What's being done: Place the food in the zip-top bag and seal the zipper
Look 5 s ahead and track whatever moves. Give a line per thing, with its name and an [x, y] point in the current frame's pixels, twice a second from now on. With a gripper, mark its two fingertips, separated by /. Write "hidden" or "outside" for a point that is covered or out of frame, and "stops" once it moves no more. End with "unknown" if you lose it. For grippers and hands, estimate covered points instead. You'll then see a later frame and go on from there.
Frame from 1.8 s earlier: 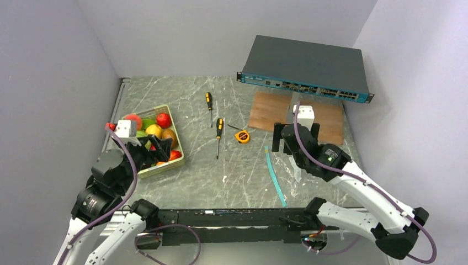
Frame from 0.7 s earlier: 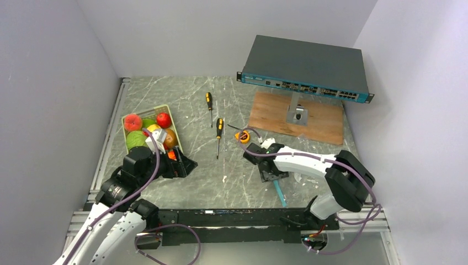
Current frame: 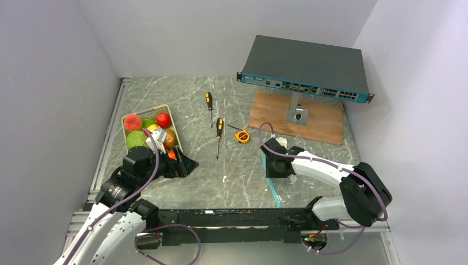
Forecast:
clear zip-top bag with blue zipper: [292, 173] [284, 172] [278, 171] [276, 169] [266, 166] [250, 161] [247, 160] [247, 160] [245, 160] [239, 158] [238, 156]
robot's left gripper: [181, 162]/[198, 163] [183, 162]/[199, 163] [184, 163]/[200, 163] [185, 164]/[200, 164] [191, 166]/[205, 165] [212, 164]/[218, 163] [230, 175]/[235, 175] [233, 173]/[237, 173] [231, 171]/[231, 171] stops
robot's right gripper: [269, 175]/[277, 175] [262, 175]/[267, 174] [256, 176]/[264, 174] [254, 179]/[262, 177] [249, 173]/[249, 173] [230, 167]/[230, 167] [229, 161]/[229, 161] [231, 160]/[231, 160] [230, 162]/[237, 162] [230, 173]/[241, 170] [233, 167]/[240, 165]

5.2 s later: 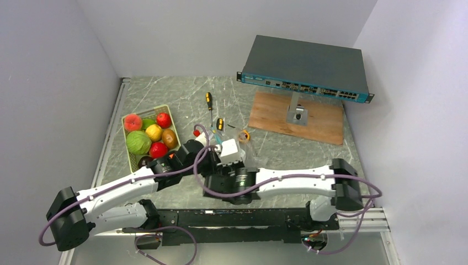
clear zip-top bag with blue zipper: [238, 156] [238, 157] [239, 159] [242, 160] [243, 161] [246, 162] [254, 161] stops
robot's left gripper: [230, 172]/[230, 172] [230, 172]/[230, 172] [228, 174]/[228, 174] [218, 169]/[228, 168] [224, 158]/[224, 158] [220, 163]/[221, 163] [211, 156]/[230, 157] [155, 150]/[177, 145] [142, 148]/[162, 138] [146, 155]/[161, 143] [151, 153]/[162, 143]
robot's right gripper: [236, 163]/[238, 163] [229, 156]/[235, 154] [233, 150]/[233, 150] [232, 154]/[232, 154] [242, 150]/[242, 149] [248, 152]/[248, 152] stops

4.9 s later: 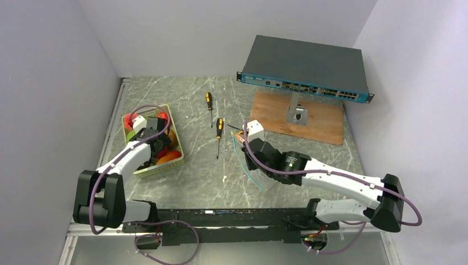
clear zip-top bag with blue zipper: [256, 162] [256, 162] [254, 162] [256, 161] [257, 159] [257, 159] [256, 159] [254, 160] [252, 159] [247, 155] [245, 153]
red apple: [159, 151] [162, 148] [210, 142] [233, 145] [236, 152] [238, 157] [239, 159] [241, 164] [241, 167] [238, 169] [238, 170]
robot's left gripper: [150, 153]/[162, 143] [154, 148]/[165, 140] [203, 140]/[211, 139] [230, 143]/[237, 143] [230, 152]/[239, 152] [231, 153]/[242, 154] [233, 154]/[245, 156] [223, 148]/[239, 151] [226, 162]/[231, 162] [237, 148]/[237, 148] [234, 149]/[234, 149]
robot's right gripper: [246, 154]/[246, 154] [246, 155]/[246, 155] [244, 155]/[244, 155] [244, 153]/[244, 153] [245, 149]/[245, 149] [245, 147]/[246, 147] [245, 146]/[245, 146] [245, 150]/[245, 150] [245, 150]/[245, 150] [250, 146]/[250, 146] [258, 145]/[258, 145]

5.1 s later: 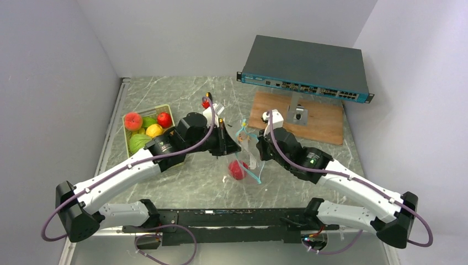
clear zip-top bag with blue zipper: [246, 152] [249, 150] [250, 152] [261, 151] [272, 149] [268, 154] [267, 155] [266, 156] [265, 156] stops
red apple: [238, 170] [254, 161] [246, 168] [260, 165] [274, 162] [274, 167] stops
orange-red mango: hidden hidden hidden hidden hidden hidden [169, 156] [170, 155] [173, 149] [194, 146] [239, 150]
robot's left gripper: [240, 148]/[240, 148] [233, 154]/[233, 154] [237, 148]/[246, 148] [199, 141]/[219, 143] [170, 153]/[192, 149] [152, 160]/[174, 152] [155, 156]/[173, 151] [161, 157]/[178, 153] [159, 151]/[170, 147] [188, 138]/[196, 136] [244, 144]/[247, 143]
robot's right gripper: [257, 144]/[257, 144] [262, 138]/[262, 138] [262, 138]/[263, 138] [263, 138]/[263, 138] [275, 136]/[275, 136] [265, 147]/[265, 147] [262, 147]/[262, 147] [262, 148]/[262, 147] [260, 148]/[260, 148] [258, 148]/[258, 148] [256, 148]/[256, 148]

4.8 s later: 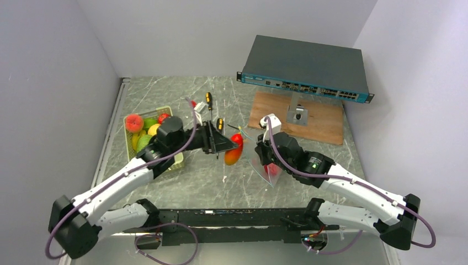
clear zip-top bag with blue zipper: [263, 157] [262, 157] [260, 157] [256, 157] [253, 157] [249, 156] [249, 157] [251, 158] stops
red apple: [272, 169] [270, 167] [269, 165] [266, 165] [262, 165] [260, 167] [260, 167] [262, 167] stops
orange-red mango: [234, 149] [249, 153] [247, 157] [248, 161] [250, 164] [245, 159] [250, 163] [253, 161] stops
robot's left gripper: [233, 145]/[237, 145] [249, 150]/[253, 146] [244, 156]/[249, 149] [243, 158]/[248, 148] [247, 164]/[253, 155] [242, 158]/[245, 147] [235, 160]/[242, 140] [225, 151]/[235, 140] [161, 149]/[184, 141] [130, 159]/[153, 152] [136, 166]/[157, 161]
robot's right gripper: [256, 148]/[256, 148] [257, 145]/[257, 145] [256, 143]/[256, 143] [253, 144]/[253, 144] [252, 142]/[252, 142] [246, 145]/[246, 145] [246, 148]/[246, 148] [249, 149]/[249, 149] stops

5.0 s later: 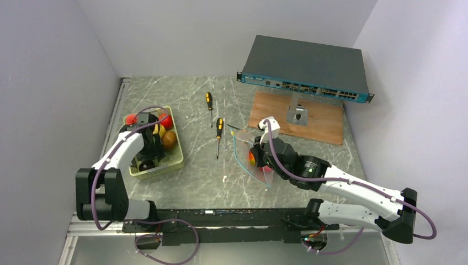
orange-red mango: [254, 157] [254, 157] [254, 157] [254, 157] [254, 158] [253, 158] [251, 160] [249, 161] [247, 162] stops
dark purple mangosteen: [146, 165] [148, 164] [151, 162] [169, 152] [213, 146] [245, 152] [247, 162] [250, 172] stops
robot's left gripper: [137, 166]/[157, 161] [141, 167]/[156, 163] [143, 164]/[157, 160] [159, 151]/[171, 146] [214, 146]/[220, 148] [237, 148]/[247, 151] [234, 152]/[245, 156] [231, 148]/[248, 156] [202, 137]/[222, 141] [159, 145]/[181, 138] [155, 144]/[175, 138]

